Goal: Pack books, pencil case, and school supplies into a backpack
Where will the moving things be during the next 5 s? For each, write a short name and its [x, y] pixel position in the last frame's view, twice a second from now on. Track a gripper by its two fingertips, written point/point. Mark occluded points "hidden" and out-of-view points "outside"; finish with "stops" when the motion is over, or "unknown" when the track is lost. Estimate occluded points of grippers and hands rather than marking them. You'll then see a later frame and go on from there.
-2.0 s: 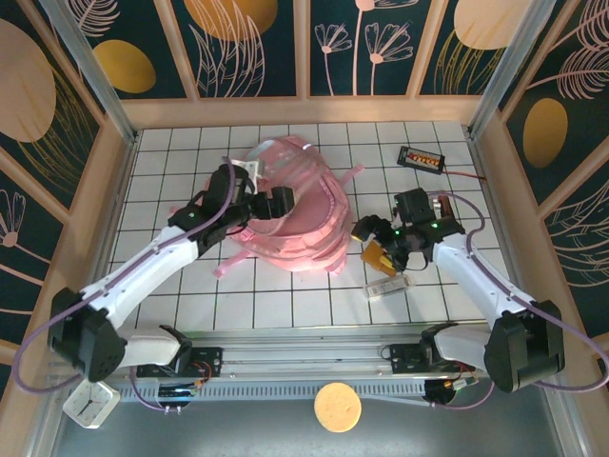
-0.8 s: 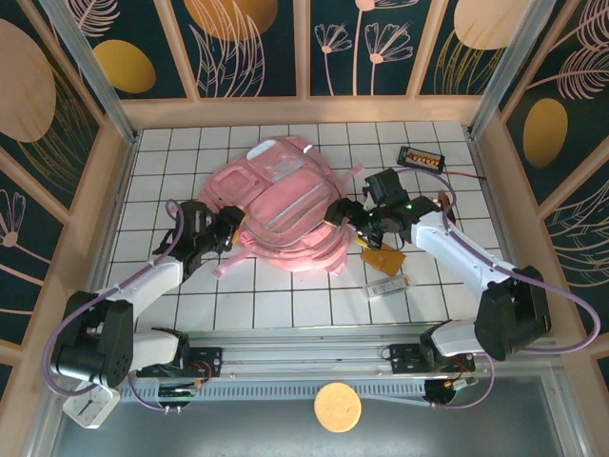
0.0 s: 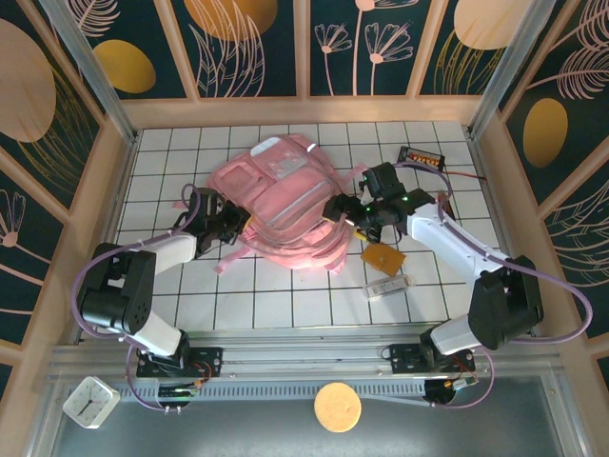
pink backpack: [282, 200] [281, 199] [280, 198] [280, 197] [282, 199] [283, 199] [276, 194] [270, 193] [266, 193] [267, 191] [272, 189]
robot's left gripper: [250, 216]/[250, 216] [248, 200]/[248, 199] [256, 193]/[256, 193] [254, 191]/[254, 191] [257, 194]/[257, 193] [256, 193]/[256, 192] [257, 194]/[257, 194] [255, 195]/[255, 194] [255, 197]/[255, 197] [257, 192]/[257, 191] [263, 187]/[263, 186]
robot's right gripper: [324, 217]/[351, 230] [301, 202]/[328, 209] [268, 221]/[288, 220] [264, 219]/[281, 219] [264, 224]/[280, 226] [271, 234]/[286, 235] [295, 221]/[308, 224] [274, 223]/[291, 222] [263, 217]/[280, 217] [266, 214]/[282, 213] [270, 212]/[282, 211]

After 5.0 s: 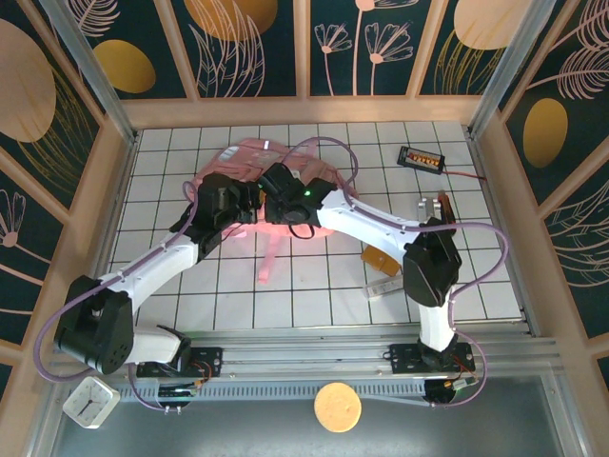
robot's left gripper: [263, 187]/[263, 186] [263, 187]/[263, 186] [263, 190]/[263, 190] [247, 207]/[247, 207] [249, 202]/[249, 202] [257, 196]/[257, 196] [262, 193]/[262, 192] [264, 188]/[264, 187] [268, 184]/[268, 184] [271, 178]/[271, 178] [272, 188]/[272, 188]
robot's right gripper: [270, 212]/[282, 211] [275, 209]/[283, 208] [282, 211]/[283, 211] [333, 219]/[334, 219] [276, 219]/[288, 218] [268, 217]/[282, 217] [270, 220]/[286, 220] [276, 212]/[288, 212] [283, 205]/[292, 204] [287, 194]/[288, 194] [303, 206]/[303, 206]

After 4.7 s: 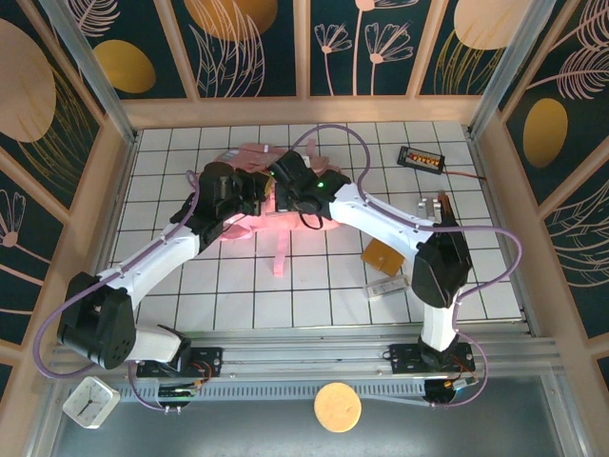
pink backpack: [277, 189] [278, 194] [273, 199] [265, 200] [264, 197] [261, 196] [258, 197] [255, 198] [252, 199] stops
robot's left gripper: [271, 178]/[271, 178] [273, 189]/[273, 189] [259, 195]/[259, 195] [243, 205]/[243, 203] [232, 215]/[237, 197] [261, 227]/[263, 213] [261, 222]/[261, 222] [247, 222]/[247, 222] [232, 227]/[242, 217] [232, 234]/[239, 221] [232, 235]/[239, 221]
robot's right gripper: [287, 195]/[288, 195] [312, 202]/[313, 202] [319, 200]/[320, 200] [309, 214]/[309, 214] [288, 226]/[289, 226] [275, 234]/[275, 234] [279, 233]/[280, 233] [295, 220]/[296, 220] [281, 233]/[282, 233] [283, 225]/[294, 222] [280, 233]/[290, 228]

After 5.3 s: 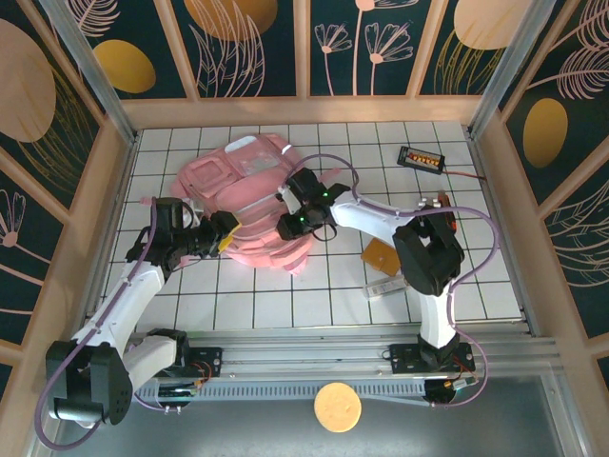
pink backpack: [248, 199] [247, 199] [246, 201] [246, 204] [245, 207] [245, 208] [244, 212] [246, 209] [257, 201] [264, 197] [264, 197]
robot's left gripper: [232, 235]/[239, 221] [232, 232]/[238, 218] [254, 233]/[257, 216] [257, 235]/[257, 221] [249, 239]/[240, 207] [247, 239]/[244, 226] [227, 232]/[227, 232] [224, 220]/[224, 219] [220, 207]/[228, 195] [211, 218]/[223, 191] [244, 221]/[250, 196]
robot's right gripper: [280, 234]/[286, 231] [284, 234]/[284, 233] [275, 228]/[276, 227] [269, 231]/[270, 231] [263, 232]/[263, 231] [258, 236]/[259, 236] [263, 239]/[264, 239] [294, 223]/[295, 223] [278, 227]/[278, 227] [264, 229]/[265, 229] [264, 230]/[264, 230]

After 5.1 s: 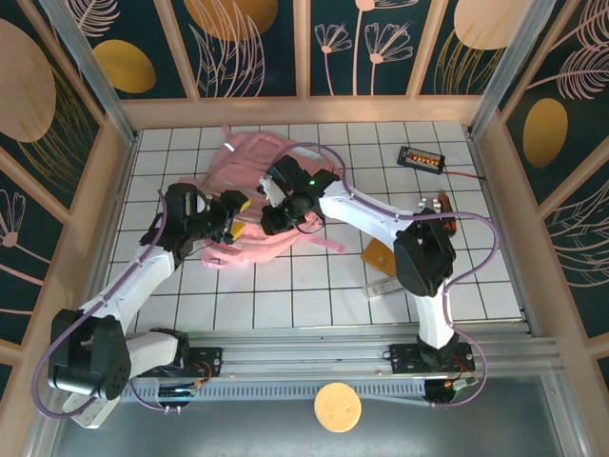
pink backpack: [264, 197] [262, 200] [261, 202] [261, 204] [261, 205] [261, 207] stops
robot's left gripper: [244, 222]/[250, 200] [246, 226]/[247, 218] [244, 224]/[245, 223] [244, 224]/[244, 224] [235, 236]/[243, 215] [204, 196]/[236, 185] [218, 212]/[235, 236] [223, 193]/[233, 219] [229, 202]/[236, 226] [240, 220]/[241, 220] [237, 212]/[238, 213]
robot's right gripper: [263, 231]/[263, 231] [256, 235]/[256, 234] [282, 233]/[283, 233] [310, 213]/[311, 212] [311, 203]/[331, 197] [290, 199]/[313, 193] [295, 199]/[308, 187] [295, 196]/[307, 186] [295, 193]/[307, 183] [294, 196]/[306, 183] [288, 224]/[294, 205]

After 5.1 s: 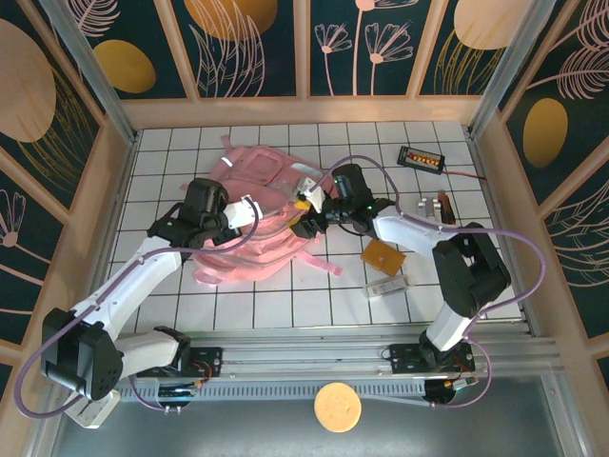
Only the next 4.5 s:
robot's left gripper: [237, 212]/[238, 213] [238, 215]/[238, 216] [238, 215]/[238, 216] [237, 216]/[237, 216] [236, 216]/[236, 217] [234, 219]/[234, 219] [234, 220]/[234, 220] [234, 219]/[234, 220] [235, 216]/[235, 216] [259, 229]/[260, 231]
robot's right gripper: [287, 225]/[293, 206] [280, 227]/[285, 209] [279, 217]/[281, 209] [279, 215]/[280, 212] [276, 221]/[278, 212] [274, 223]/[275, 217] [272, 227]/[274, 220] [271, 227]/[271, 226] [267, 228]/[268, 227] [280, 242]/[281, 242]

